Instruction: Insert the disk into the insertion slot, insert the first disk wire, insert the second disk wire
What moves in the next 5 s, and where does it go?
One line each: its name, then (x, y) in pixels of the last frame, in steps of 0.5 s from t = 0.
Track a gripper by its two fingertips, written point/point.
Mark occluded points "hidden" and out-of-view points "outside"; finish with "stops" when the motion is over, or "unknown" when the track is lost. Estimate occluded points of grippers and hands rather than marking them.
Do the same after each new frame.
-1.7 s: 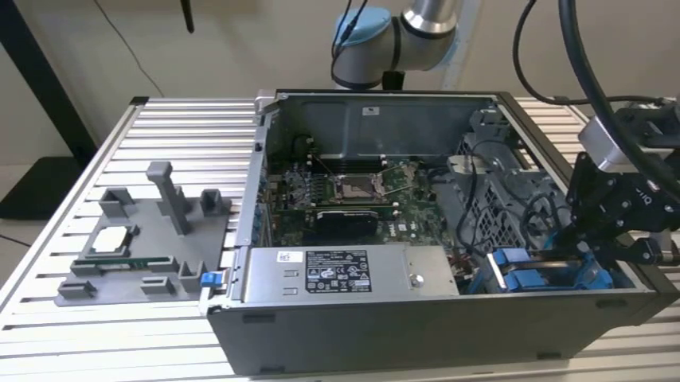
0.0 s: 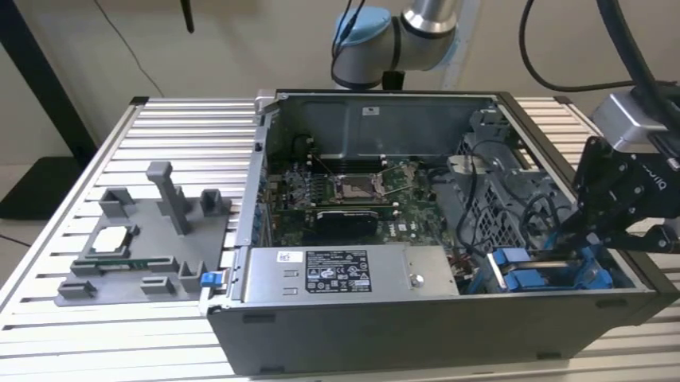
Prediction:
gripper: (560, 201)/(597, 270) (564, 195)/(602, 265) (567, 191)/(605, 261) (568, 190)/(606, 260) (568, 190)/(607, 260) (570, 190)/(609, 260) (573, 190)/(612, 259) (573, 189)/(612, 257) (573, 188)/(614, 256) (575, 189)/(617, 256) (578, 188)/(620, 255)

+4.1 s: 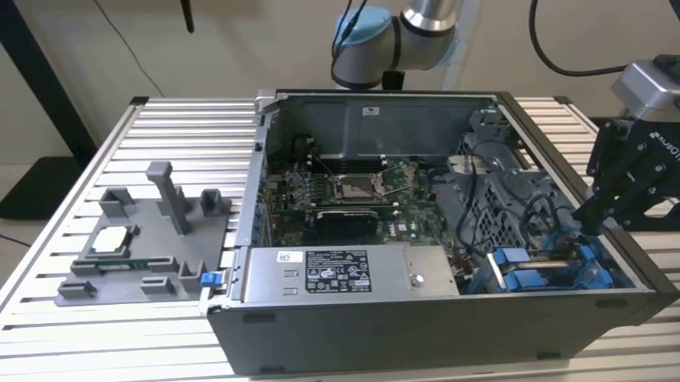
gripper: (574, 188)/(615, 256) (576, 188)/(617, 256) (578, 188)/(620, 255) (581, 188)/(623, 255) (578, 185)/(620, 250) (578, 183)/(619, 247) (581, 183)/(623, 248) (584, 197)/(612, 240) (591, 223)/(591, 223) stops

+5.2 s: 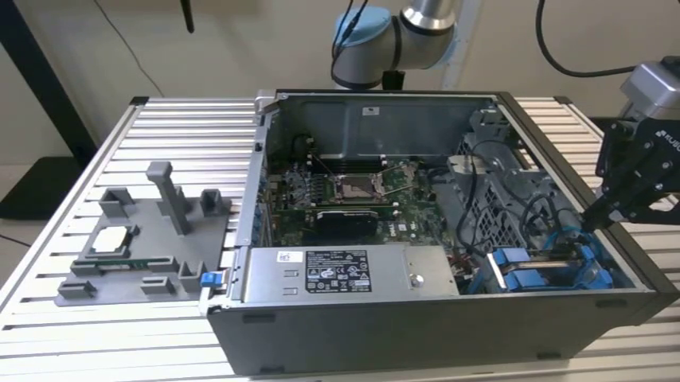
gripper: (591, 224)/(591, 224) (581, 187)/(623, 251) (580, 188)/(623, 252) (580, 188)/(622, 253) (584, 201)/(612, 244) (591, 225)/(591, 225) (592, 225)/(592, 225) (596, 221)/(596, 221) (595, 220)/(595, 220) (591, 219)/(591, 219) (586, 219)/(586, 219)

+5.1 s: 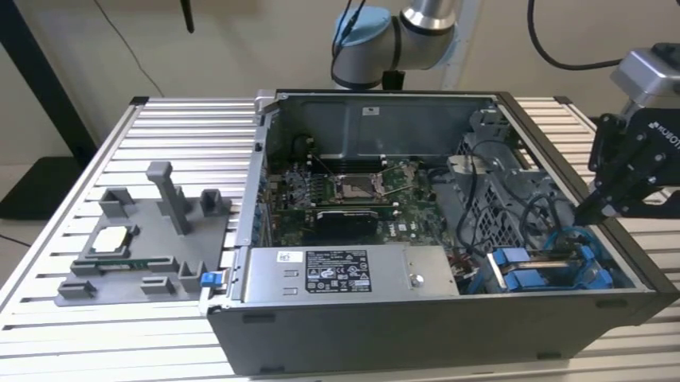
black disk cable: (544, 212) (541, 212) (540, 211) (538, 210) (535, 209) (533, 209) stops
gripper: (584, 219)/(584, 219) (579, 219)/(579, 219) (574, 217)/(574, 217) (572, 213)/(572, 213) (562, 213)/(562, 213) (552, 213)/(552, 213) (547, 213)/(547, 213) (546, 214)/(546, 214) (546, 216)/(546, 216) (545, 219)/(545, 219) (544, 222)/(544, 222)

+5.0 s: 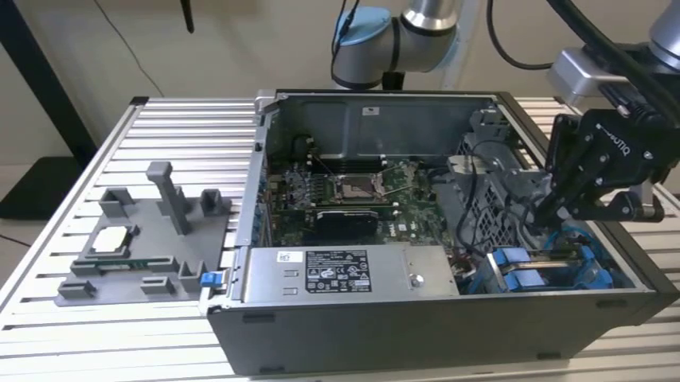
gripper: (544, 222)/(544, 222) (543, 225)/(543, 225) (543, 226)/(543, 226) (542, 229)/(542, 229) (543, 230)/(543, 230) (543, 232)/(543, 232) (543, 232)/(543, 232) (544, 234)/(544, 234) (546, 236)/(546, 236) (547, 240)/(547, 240) (548, 243)/(548, 243)

